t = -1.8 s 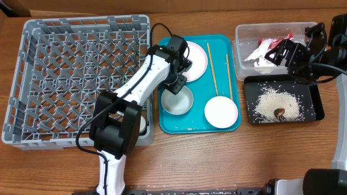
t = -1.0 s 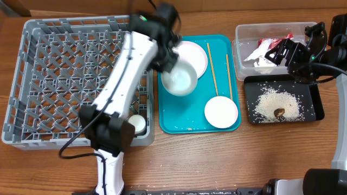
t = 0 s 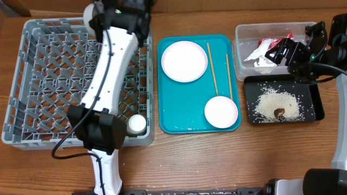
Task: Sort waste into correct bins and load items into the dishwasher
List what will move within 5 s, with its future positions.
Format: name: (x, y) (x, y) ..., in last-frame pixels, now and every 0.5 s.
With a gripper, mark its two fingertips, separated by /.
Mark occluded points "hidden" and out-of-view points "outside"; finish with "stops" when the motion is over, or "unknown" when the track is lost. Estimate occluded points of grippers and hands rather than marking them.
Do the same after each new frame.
pale grey bowl: (96, 21) (110, 23) (117, 28) (126, 34) (134, 43) (137, 49) stops
robot's left gripper: (92, 26)/(92, 26) (105, 32)/(105, 32) (112, 34)/(112, 34) (119, 34)/(119, 34) (141, 37)/(147, 42) (145, 46)/(157, 55) (170, 66)/(188, 71) (184, 79)/(203, 83) (193, 91)/(211, 94) (195, 99)/(210, 101) (197, 104)/(211, 106)

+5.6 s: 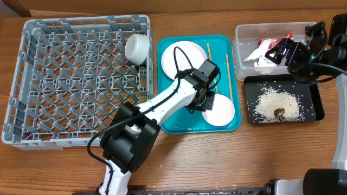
small pink bowl: (218, 110) (218, 108) (205, 99) (153, 86) (105, 75) (96, 68) (108, 69) (119, 70) (119, 71) (124, 75) (131, 79)
robot's left gripper: (203, 106)/(204, 107) (201, 109)/(201, 109) (192, 96)/(192, 96) (128, 84)/(129, 84) (73, 73)/(73, 73) (99, 61)/(99, 61) (110, 62)/(110, 62) (111, 67)/(111, 67) (110, 68)/(110, 68) (117, 73)/(121, 76) (125, 85)/(135, 90)

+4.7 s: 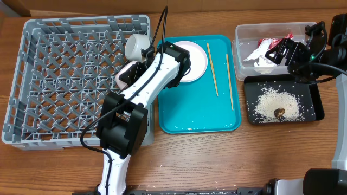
small pink bowl: (128, 76) (133, 81) stops
pink plate: (184, 61) (184, 61) (184, 61) (184, 61) (184, 61) (184, 61) (184, 61) (184, 61) (184, 62) (186, 64) (190, 67)
wooden chopstick: (213, 69) (213, 69) (213, 69) (213, 69) (213, 69) (213, 69) (213, 69) (213, 69) (213, 69) (217, 69) (227, 69)
robot's left gripper: (119, 79)/(125, 83) (133, 85)/(145, 90) (169, 65)/(189, 70) (193, 51)/(220, 52) (193, 60)/(214, 54) (183, 76)/(198, 68) (172, 79)/(183, 68) (172, 84)/(179, 75) (173, 87)/(179, 79) (176, 83)/(176, 83) (171, 81)/(171, 81)

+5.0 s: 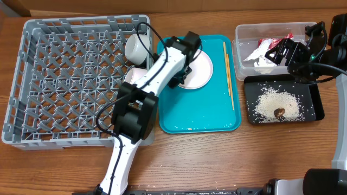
pink plate: (190, 69) (189, 48) hidden hidden (100, 36) (108, 38) stops
robot's left gripper: (172, 82)/(172, 82) (165, 44)/(165, 44) (100, 10)/(101, 10) (71, 16)/(71, 16) (87, 25)/(87, 25) (102, 30)/(108, 32) (94, 28)/(120, 33) (112, 6)/(145, 5) (191, 53)/(216, 51) (206, 66)/(230, 66) (205, 66)/(228, 66)

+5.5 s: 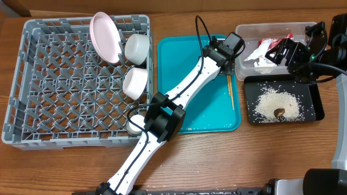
wooden chopstick: (227, 69) (227, 69) (223, 68) (212, 69) (195, 68) (147, 69) (114, 106) (108, 122) stops
robot's left gripper: (204, 66)/(225, 67) (204, 65)/(227, 66) (204, 64)/(224, 64) (213, 65)/(213, 65) (199, 61)/(200, 61) (149, 50)/(149, 50) (110, 76)/(110, 76) (110, 81)/(110, 81) (110, 85)/(120, 85) (172, 60)/(196, 62) (198, 72)/(218, 70)

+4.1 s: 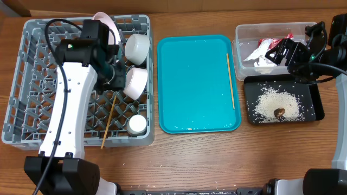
wooden chopstick: (230, 82) (230, 82) (230, 82) (230, 82) (230, 82) (228, 82) (223, 81) (215, 83) (190, 64) (158, 52) (118, 58)
robot's left gripper: (114, 85)/(127, 85) (186, 61)/(209, 63) (202, 71)/(222, 69) (211, 78)/(230, 78) (216, 80)/(235, 82) (215, 80)/(232, 82) (221, 80)/(224, 80) (215, 82)/(215, 82) (193, 61)/(193, 61) (159, 49)/(159, 49) (112, 61)/(112, 61)

